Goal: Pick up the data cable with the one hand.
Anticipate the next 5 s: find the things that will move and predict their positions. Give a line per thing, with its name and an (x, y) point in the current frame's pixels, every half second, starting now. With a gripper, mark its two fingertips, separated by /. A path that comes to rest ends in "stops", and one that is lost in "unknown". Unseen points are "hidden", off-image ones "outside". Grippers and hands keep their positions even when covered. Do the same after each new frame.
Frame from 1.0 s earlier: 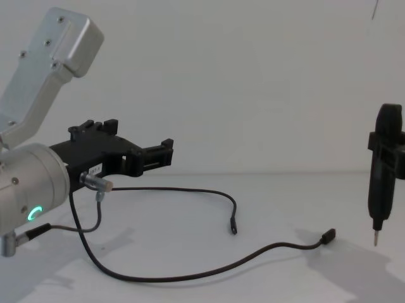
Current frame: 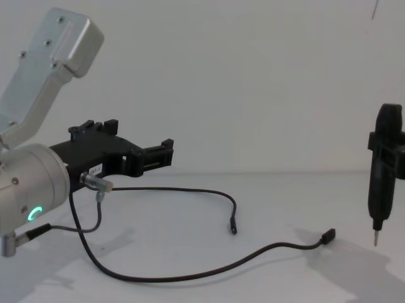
black voltage tester pen: (383, 170) (383, 170) (383, 170) (383, 170) (383, 170) (383, 170) (383, 170) (383, 170) (383, 170) (383, 170) (384, 159)
left gripper: (169, 153)/(112, 129) (174, 155)/(118, 131) (200, 163)/(147, 138) (238, 191)/(188, 164) (277, 218)/(229, 191) (293, 235)/(251, 212) (300, 251)/(262, 229) (304, 258)/(267, 235) (308, 263)/(272, 240) (308, 266)/(276, 244) (302, 261)/(279, 244)
right gripper: (373, 142)/(389, 139) (373, 142)/(389, 139) (373, 142)/(389, 139) (373, 142)/(389, 139) (373, 142)/(389, 139) (373, 142)/(389, 139) (373, 142)/(389, 139) (373, 142)/(389, 139) (373, 142)/(389, 139) (373, 142)/(389, 139) (374, 131)/(389, 128)

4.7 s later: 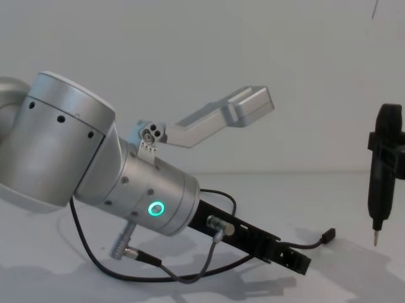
black data cable: (187, 236) (189, 235) (190, 233) (191, 232) (192, 224) (192, 216) (192, 210) stops
black voltage tester pen: (383, 170) (384, 152) (384, 133) (384, 114) (387, 105) (389, 95) (390, 90) (387, 104) (384, 105) (381, 106) (379, 106)
left gripper: (306, 266)/(277, 246) (299, 258)/(281, 243) (292, 250)/(284, 240) (285, 242)/(287, 237) (280, 226)/(282, 222) (274, 211)/(277, 207) (270, 199)/(273, 194) stops
right gripper: (373, 142)/(389, 139) (374, 123)/(389, 121) (376, 104)/(390, 103) (377, 85)/(391, 85) (380, 75)/(394, 76) (383, 65)/(397, 67) (385, 60)/(398, 62) (382, 74)/(394, 75) (379, 74)/(392, 76) (376, 75)/(390, 76) (374, 75)/(387, 76)

